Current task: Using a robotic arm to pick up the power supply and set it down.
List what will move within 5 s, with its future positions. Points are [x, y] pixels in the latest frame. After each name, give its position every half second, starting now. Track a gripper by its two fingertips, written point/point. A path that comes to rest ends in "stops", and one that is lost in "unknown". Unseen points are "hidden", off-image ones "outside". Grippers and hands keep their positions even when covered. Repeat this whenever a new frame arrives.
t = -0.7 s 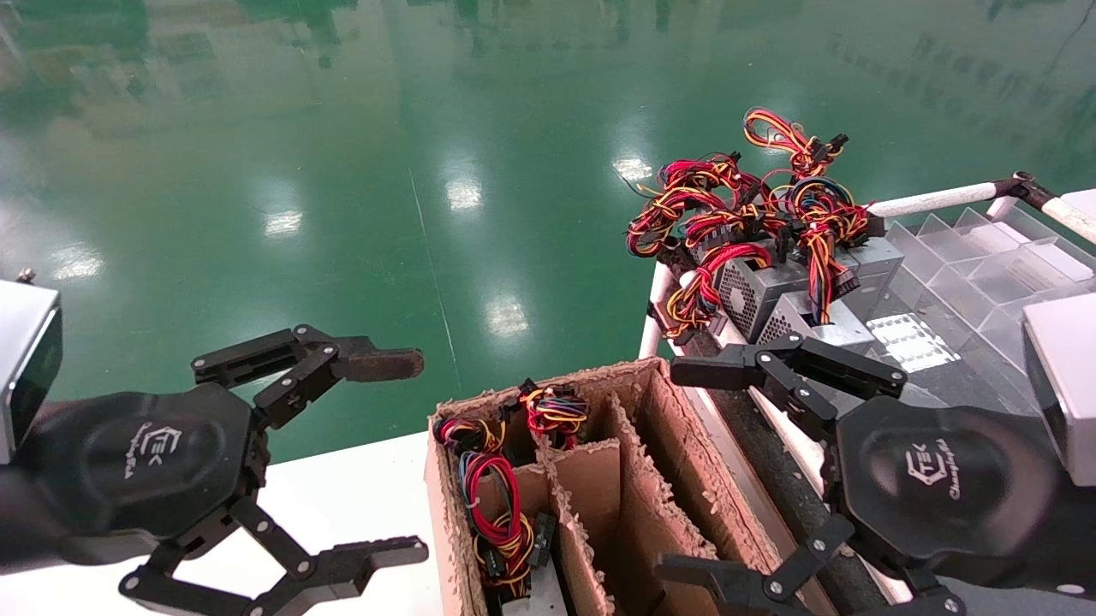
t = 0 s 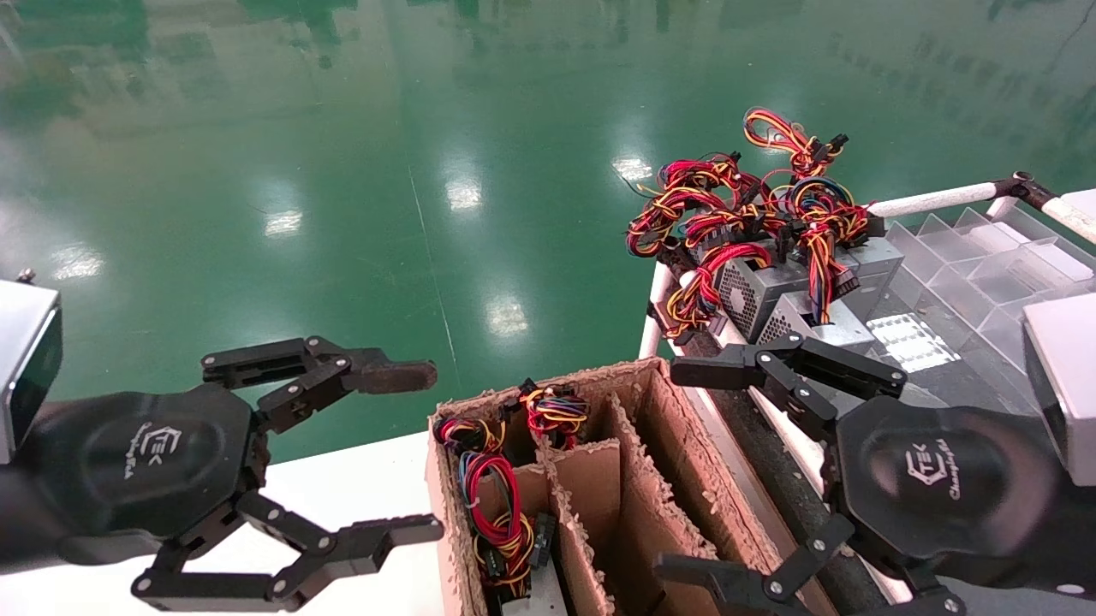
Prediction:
grey power supply with cables: [517, 560] [517, 560] [517, 560] [517, 560] [517, 560] [517, 560] [517, 560] [517, 561] [517, 564] [517, 566] [516, 536]
robot's left gripper: [426, 539]/[429, 371] [446, 499]/[446, 398] [455, 460]/[455, 429] [456, 451]/[455, 437] [453, 474]/[452, 417] [437, 518]/[439, 384] [419, 548]/[424, 365] stops
robot's right gripper: [661, 562]/[670, 407] [661, 562]/[670, 407] [661, 562]/[670, 407] [658, 558]/[669, 409] [609, 508]/[633, 406] [502, 482]/[532, 402] [464, 525]/[491, 443] [462, 541]/[486, 467] [463, 536]/[478, 491] [473, 516]/[478, 502] [490, 478]/[492, 471]

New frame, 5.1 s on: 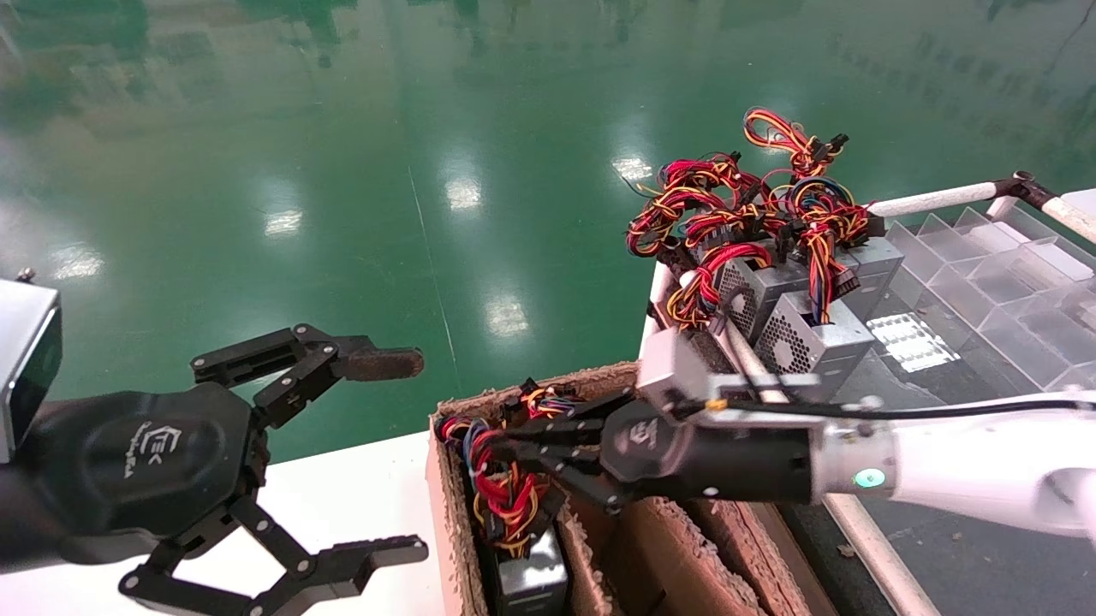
grey power supply with cables: [515, 529] [582, 422] [673, 318] [846, 254] [955, 315] [1017, 358] [904, 325] [876, 301] [868, 299] stops
robot's right gripper: [496, 462]/[498, 455] [555, 347]/[558, 339] [707, 170]/[711, 162] [962, 63]/[968, 55] outside outside [962, 211]/[967, 206] [894, 192]/[899, 187] [882, 208]/[887, 203] [906, 219]/[918, 206] [937, 152]/[974, 115]

